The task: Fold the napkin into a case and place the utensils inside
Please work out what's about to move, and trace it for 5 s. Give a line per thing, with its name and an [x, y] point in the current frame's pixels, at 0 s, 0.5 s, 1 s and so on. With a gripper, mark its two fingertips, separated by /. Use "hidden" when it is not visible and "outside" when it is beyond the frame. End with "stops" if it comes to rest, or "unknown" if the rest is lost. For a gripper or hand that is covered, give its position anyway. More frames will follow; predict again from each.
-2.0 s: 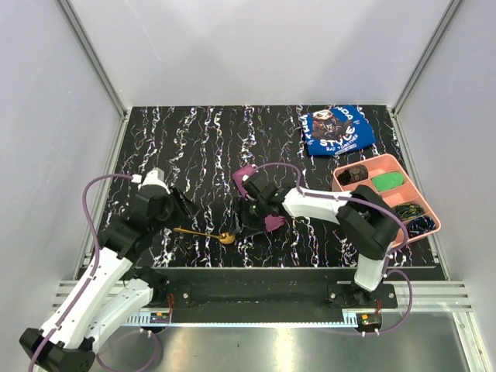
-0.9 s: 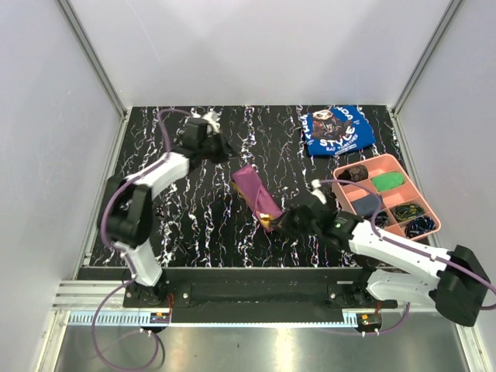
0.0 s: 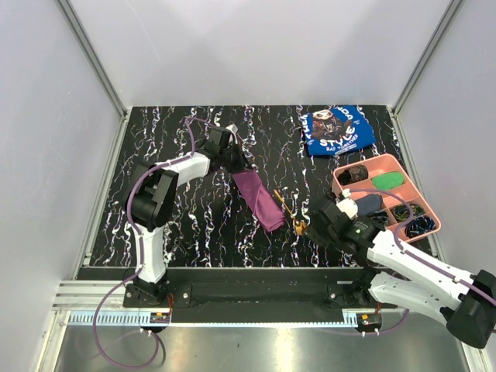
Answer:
purple folded napkin: [258, 198] [258, 198] [257, 197] [257, 194] [255, 191] [252, 189] stops
gold utensil: [290, 213] [278, 212] [270, 207] [265, 200] [261, 195] [257, 190] [253, 186] stops
robot's left gripper: [253, 169]/[253, 169] [248, 174]/[248, 174] [248, 174]/[248, 174] [248, 177]/[248, 177] [248, 176]/[248, 176] [242, 161]/[242, 161] [240, 157]/[240, 157] [233, 154]/[233, 154] [232, 157]/[234, 156] [195, 158]/[209, 151] [156, 215]/[167, 208]
robot's right gripper: [304, 231]/[304, 231] [295, 231]/[295, 231] [287, 226]/[287, 226] [281, 216]/[281, 216] [278, 211]/[278, 211] [275, 207]/[275, 207] [270, 202]/[270, 202] [267, 199]/[267, 199] [263, 196]/[263, 196] [260, 191]/[275, 200] [266, 200]/[284, 202]

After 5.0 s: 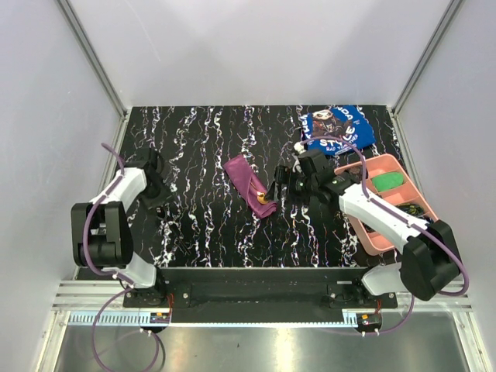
black spoon: [171, 229] [171, 229] [190, 218] [209, 208] [224, 199] [239, 191] [245, 192] [243, 203] [243, 211] [243, 214] [256, 210]
robot's left gripper: [157, 213]/[169, 206] [154, 218]/[165, 209] [160, 207]/[167, 202] [205, 186]/[212, 184] [220, 184]/[226, 181] [232, 197]/[246, 196] [248, 208]/[248, 208] [242, 223]/[242, 223] [242, 232]/[242, 232] [242, 234]/[242, 234] [226, 209]/[236, 207]
robot's right gripper: [266, 198]/[284, 201] [267, 205]/[284, 206] [265, 206]/[282, 206] [235, 192]/[247, 191] [217, 203]/[218, 203] [243, 184]/[243, 184] [248, 179]/[253, 183] [260, 191]/[264, 188] [260, 194]/[261, 193] [259, 194]/[260, 193] [263, 196]/[263, 196]

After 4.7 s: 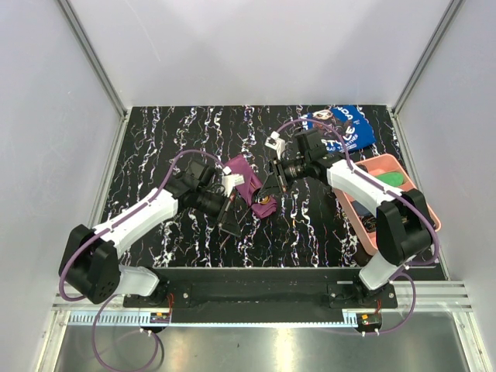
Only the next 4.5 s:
black spoon: [243, 215] [263, 207] [279, 195] [280, 197] [275, 196] [270, 197] [261, 194] [254, 190] [249, 188] [246, 189]
robot's left gripper: [241, 235]/[241, 235] [217, 180]/[224, 177] [231, 164]/[231, 164] [231, 158]/[231, 158] [230, 166]/[230, 166] [231, 167]/[231, 167] [231, 167]/[231, 167] [231, 168]/[231, 168] [230, 168]/[230, 168] [225, 159]/[229, 156]
robot's right gripper: [259, 195]/[260, 194] [273, 203]/[273, 203] [302, 202]/[302, 202] [301, 207]/[301, 207] [291, 204]/[291, 204] [283, 202]/[283, 202] [271, 202]/[271, 202] [265, 202]/[265, 202] [254, 201]/[256, 208] [246, 202]/[258, 218]

